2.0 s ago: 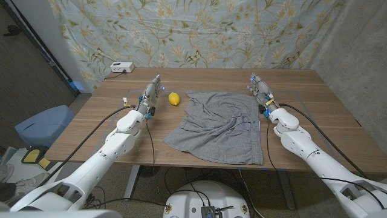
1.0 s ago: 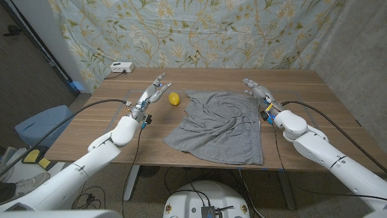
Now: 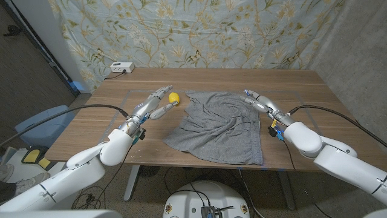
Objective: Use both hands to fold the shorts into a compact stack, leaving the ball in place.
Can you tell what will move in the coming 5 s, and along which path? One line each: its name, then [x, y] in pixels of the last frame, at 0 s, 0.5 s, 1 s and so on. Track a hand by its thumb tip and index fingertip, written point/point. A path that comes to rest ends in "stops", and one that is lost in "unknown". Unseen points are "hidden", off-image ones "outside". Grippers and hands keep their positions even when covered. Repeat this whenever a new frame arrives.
left robot hand: [177, 102]/[172, 86] [178, 112]/[173, 94] [178, 121]/[175, 102] [179, 130]/[175, 111] [178, 136]/[177, 117] [177, 140]/[179, 119] [174, 142]/[180, 120] [175, 143]/[182, 121] [177, 147]/[185, 124] [178, 150]/[187, 129] [177, 138]/[185, 130]
right robot hand: [241, 97]/[245, 91] [240, 106]/[245, 98] [240, 115]/[245, 106] [239, 125]/[244, 114] [241, 138]/[243, 124] [239, 148]/[242, 131] [240, 156]/[242, 137] [242, 158]/[241, 141] [242, 147]/[243, 138] [239, 143]/[239, 134] [239, 139]/[239, 132]

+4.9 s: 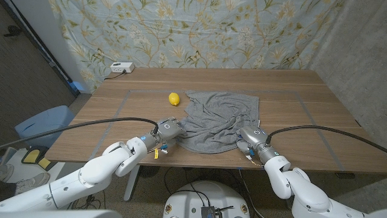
grey shorts: [218, 122] [219, 118] [219, 114] [218, 111] [215, 108] [216, 103] [218, 98] [218, 96] [218, 97] [219, 100] [220, 104]
left robot hand: [177, 140]/[185, 131] [177, 131]/[183, 124] [176, 122]/[181, 117] [175, 110]/[179, 107] [172, 94]/[177, 90] [176, 80]/[180, 76] [178, 71]/[183, 67] [180, 71]/[183, 67] [181, 75]/[185, 70] [182, 81]/[187, 74] [183, 88]/[187, 77]
right robot hand: [238, 140]/[238, 133] [244, 135]/[244, 127] [250, 129]/[251, 122] [258, 121]/[260, 113] [261, 110]/[262, 102] [260, 99]/[261, 92] [259, 90]/[261, 84] [256, 86]/[257, 80] [253, 85]/[254, 79] [251, 85]/[251, 78] [250, 87]/[248, 78]

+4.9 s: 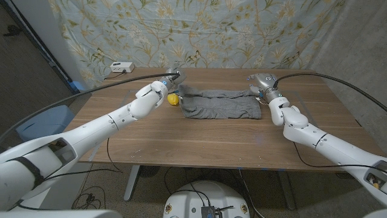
grey shorts: [220, 104] [220, 104] [220, 104] [220, 104] [220, 104] [220, 104] [219, 104] [217, 103] [216, 103] [212, 102] [207, 101]
left robot hand: [183, 88]/[186, 77] [185, 88]/[190, 79] [188, 91]/[193, 82] [193, 95]/[197, 86] [197, 97]/[199, 91] [199, 100]/[199, 93] [199, 100]/[198, 94] [199, 100]/[196, 95] [198, 101]/[195, 96] stops
right robot hand: [250, 87]/[248, 78] [249, 88]/[248, 80] [248, 91]/[249, 83] [249, 99]/[247, 90] [246, 108]/[248, 96] [245, 118]/[247, 102] [245, 117]/[246, 102] [245, 112]/[246, 102] [244, 107]/[244, 99] [238, 98]/[236, 90] [229, 91]/[226, 85]

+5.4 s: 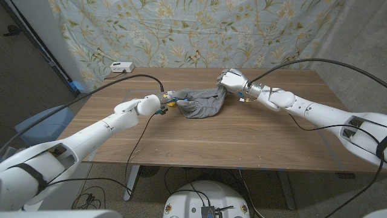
grey shorts: [204, 100] [200, 99] [198, 98] [195, 97] [193, 97] [190, 97] [190, 96] [192, 99] [193, 103] stops
left robot hand: [195, 102]/[192, 97] [194, 102]/[191, 97] [194, 102]/[190, 97] [193, 102]/[190, 96] [193, 102]/[189, 96] [195, 101]/[190, 94] [196, 97]/[189, 90] [195, 95]/[189, 87] [193, 96]/[190, 90] [188, 97]/[190, 91] [188, 95]/[191, 91]
right robot hand: [221, 85]/[218, 79] [213, 79]/[209, 74] [203, 79]/[199, 74] [194, 80]/[190, 75] [186, 81]/[178, 76] [188, 82]/[169, 73] [195, 72]/[179, 59] [201, 66]/[190, 53] [206, 63]/[198, 50] [209, 63]/[201, 50] [210, 65]/[202, 51]

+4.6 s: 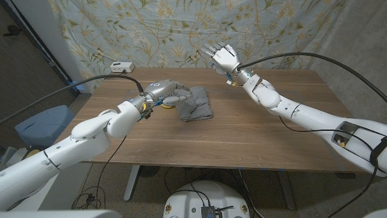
yellow lemon-shaped ball: [167, 102] [167, 102] [167, 102] [167, 102] [165, 103] hidden [156, 102] stops
left robot hand: [186, 98]/[190, 90] [189, 94]/[191, 91] [197, 96]/[194, 94] [199, 98]/[193, 104] [194, 104]/[185, 117] [180, 111]/[167, 122] [173, 113]/[167, 121] [176, 114]/[169, 111] [182, 94]/[182, 87] [180, 77]/[183, 69] [177, 70]/[180, 61]
right robot hand: [209, 64]/[201, 50] [210, 65]/[202, 51] [213, 66]/[205, 53] [213, 67]/[205, 53] [211, 67]/[204, 53] [209, 68]/[201, 55] [208, 68]/[200, 56] [209, 68]/[201, 55] [211, 62]/[209, 46] [216, 58]/[218, 44] [219, 58]/[223, 45]

